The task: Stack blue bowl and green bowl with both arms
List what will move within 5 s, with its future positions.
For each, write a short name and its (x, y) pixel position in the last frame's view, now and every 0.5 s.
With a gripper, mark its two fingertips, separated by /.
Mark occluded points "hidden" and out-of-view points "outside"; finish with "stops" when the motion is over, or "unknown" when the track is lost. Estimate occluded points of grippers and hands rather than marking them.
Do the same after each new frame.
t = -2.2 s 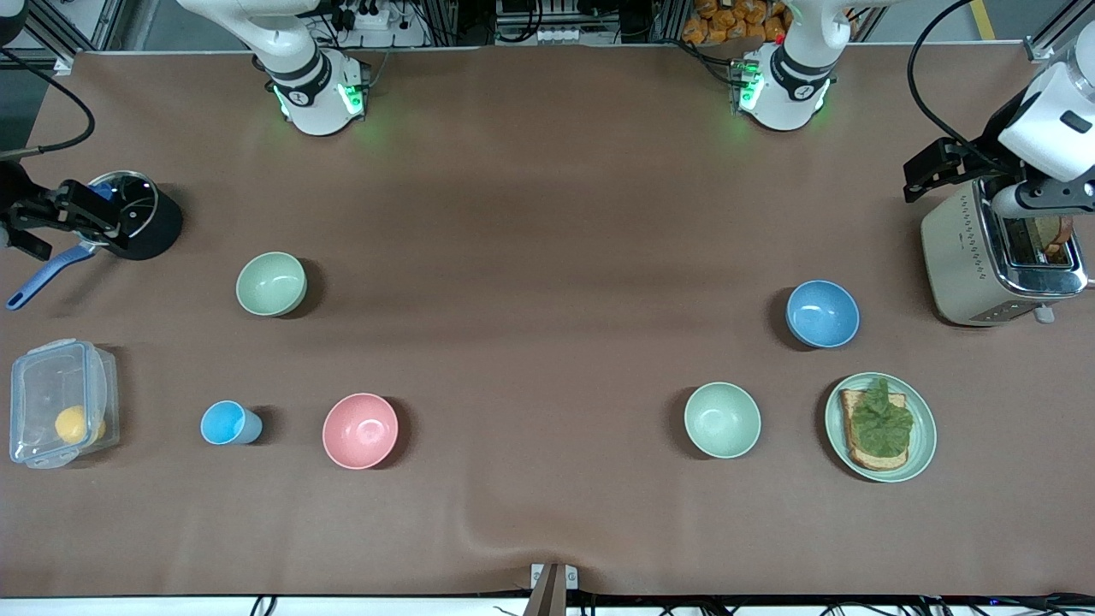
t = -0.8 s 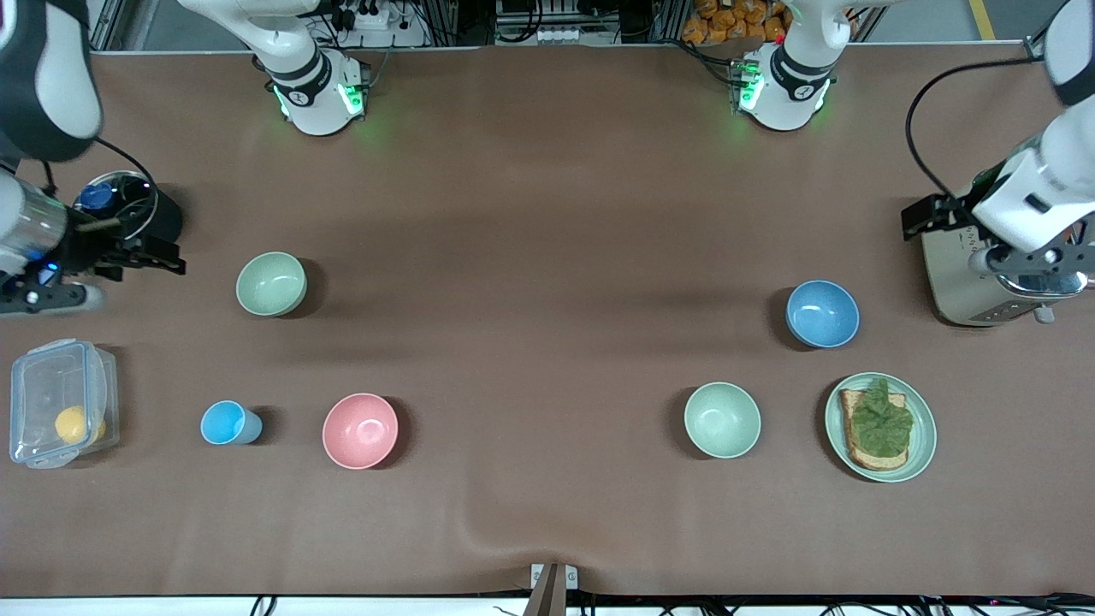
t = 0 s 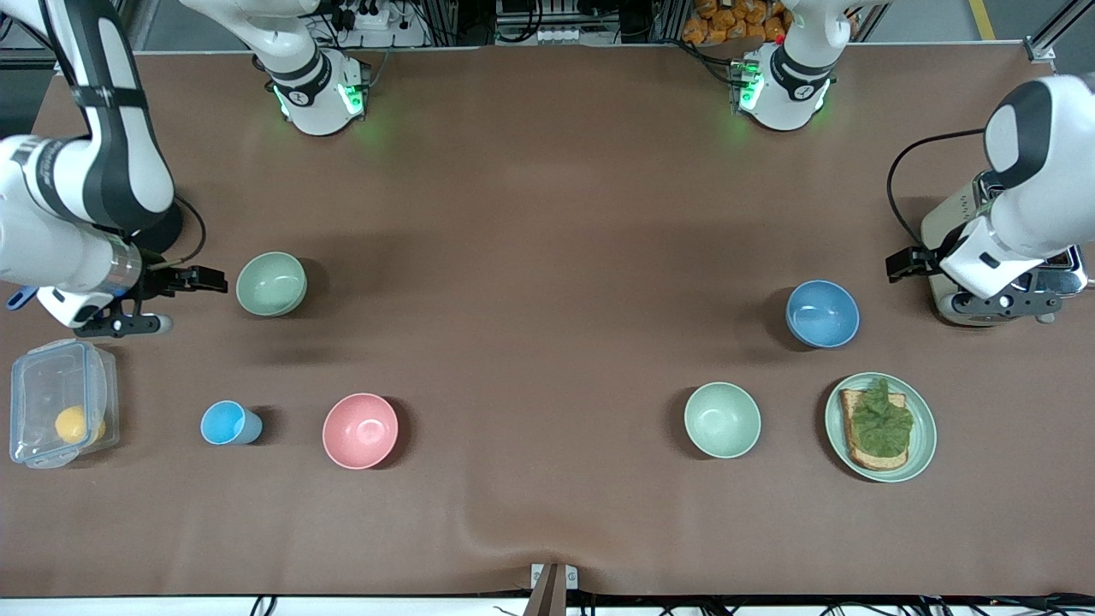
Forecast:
green bowl: (272, 284) (272, 284) (272, 284) (275, 284) (280, 284) (297, 287) (383, 280) (501, 273) (543, 279) (570, 286) (570, 286)
blue bowl: (823, 315) (823, 315) (823, 315) (823, 315) (823, 315) (821, 315) (813, 324) (814, 331) (780, 330) (743, 328) (713, 324)
robot's left gripper: (894, 277)/(953, 277) (874, 301)/(925, 300) (850, 311)/(896, 310) (845, 311)/(885, 310) (843, 312)/(866, 310) (851, 313)/(853, 313) (844, 326)/(846, 326) (853, 334)/(855, 334) (817, 332)/(819, 332) (777, 324)/(779, 324) (747, 319)/(750, 319)
robot's right gripper: (174, 291)/(223, 288) (196, 298)/(241, 293) (217, 297)/(255, 289) (237, 296)/(254, 292) (253, 290)/(255, 290) (267, 286)/(269, 286) (360, 268)/(362, 269) (471, 257)/(473, 258) (539, 270)/(540, 271) (550, 269)/(552, 270) (547, 266)/(557, 275)

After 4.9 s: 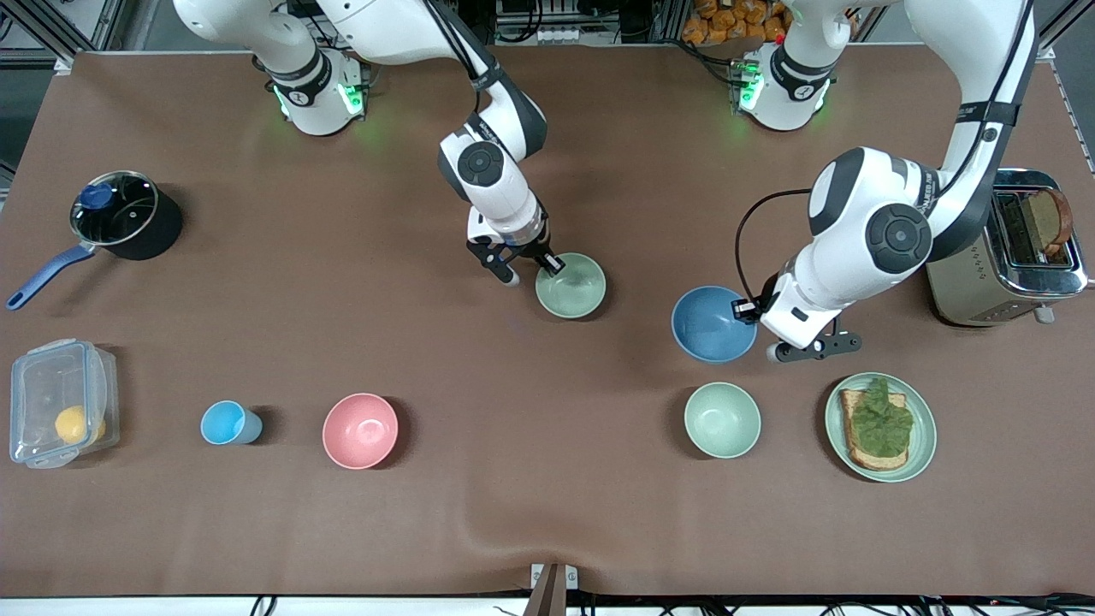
blue bowl: (714, 323) (706, 324) (676, 314) (646, 304) (618, 292) (591, 283) (581, 279) (574, 280) stops
robot's left gripper: (748, 319)/(750, 319) (742, 319)/(744, 318) (723, 314)/(725, 313) (678, 294)/(680, 294) (647, 279)/(649, 278) (619, 270)/(621, 269) (610, 266)/(612, 265) (604, 268)/(606, 267) (598, 270)/(600, 269) (594, 274)/(602, 271) (584, 281)/(622, 266)
robot's right gripper: (548, 267)/(555, 274) (536, 248)/(564, 278) (509, 259)/(529, 298) (509, 270)/(525, 311) (520, 274)/(535, 314) (520, 275)/(534, 315) (519, 275)/(533, 314) (518, 274)/(532, 314) stops

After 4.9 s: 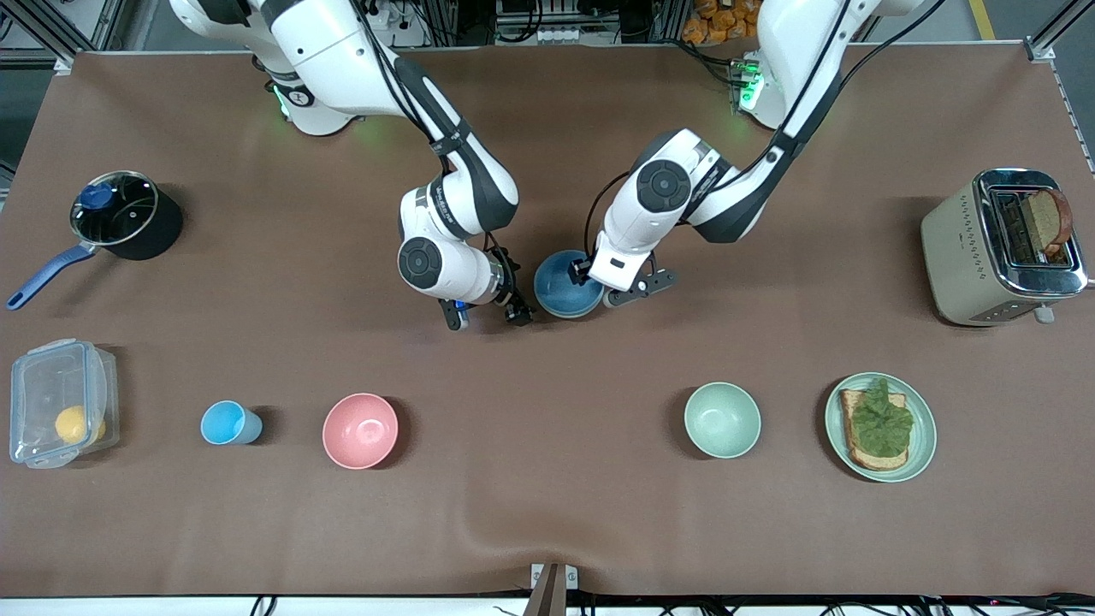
robot's left gripper: (582, 281)/(611, 270) (651, 283)/(699, 262) (761, 274)/(819, 255) (873, 257)/(939, 249) (898, 242)/(967, 235) (912, 220)/(984, 214) (920, 205)/(993, 199) (929, 181)/(1004, 177) (922, 180)/(996, 177) stops
robot's right gripper: (517, 270)/(532, 310) (489, 261)/(507, 301) (399, 250)/(427, 290) (328, 245)/(363, 283) (250, 255)/(293, 286) (152, 259)/(203, 279) (112, 249)/(173, 260) (72, 237)/(139, 248) (51, 238)/(118, 248) stops

